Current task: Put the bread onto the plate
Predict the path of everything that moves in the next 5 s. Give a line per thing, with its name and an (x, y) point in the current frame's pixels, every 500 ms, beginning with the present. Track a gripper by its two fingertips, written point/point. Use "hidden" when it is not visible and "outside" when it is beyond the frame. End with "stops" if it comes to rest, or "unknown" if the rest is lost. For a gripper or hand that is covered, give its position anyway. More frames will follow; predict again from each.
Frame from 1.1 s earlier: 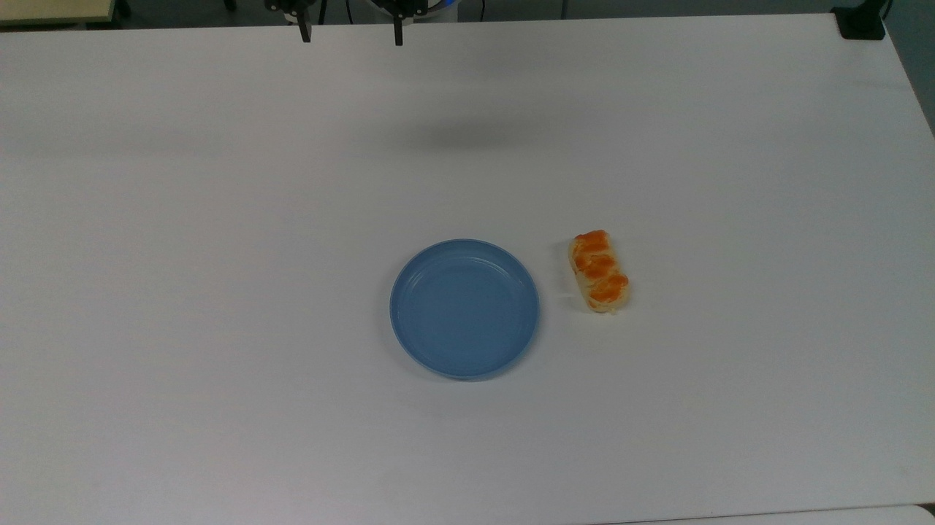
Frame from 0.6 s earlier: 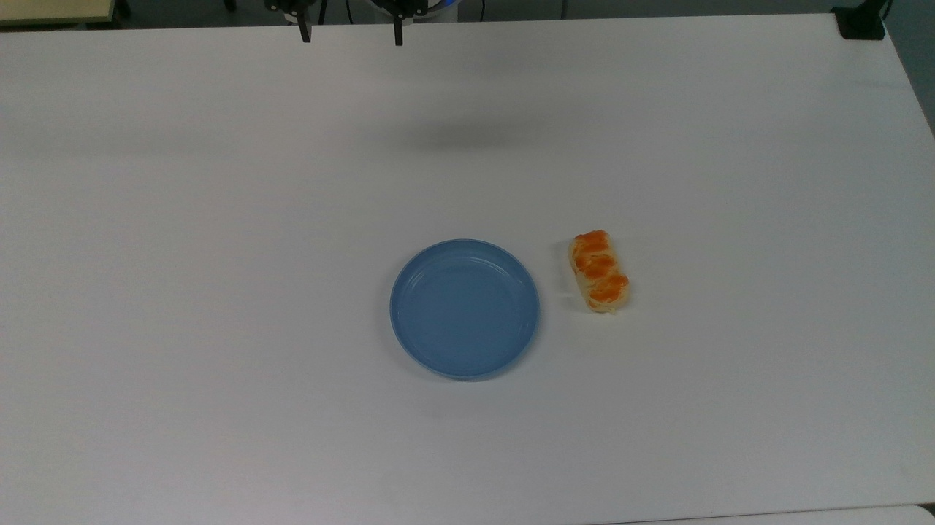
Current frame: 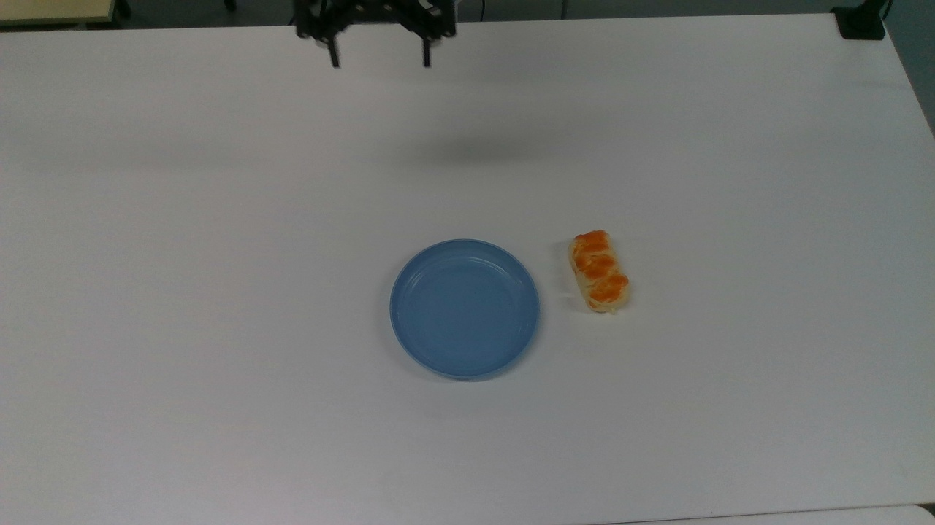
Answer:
golden bread: (599, 271) (599, 271) (599, 271) (598, 275) (560, 274) (473, 289) (466, 299) stops
gripper: (347, 67)/(428, 66) (487, 180)/(557, 172) (571, 249)/(635, 245) (581, 274)/(615, 273) (554, 269)/(575, 269) (448, 287)/(471, 287) (442, 297)/(489, 296) (409, 261)/(479, 263) (324, 126)/(405, 137) (291, 54)/(375, 66) (292, 55)/(375, 67)

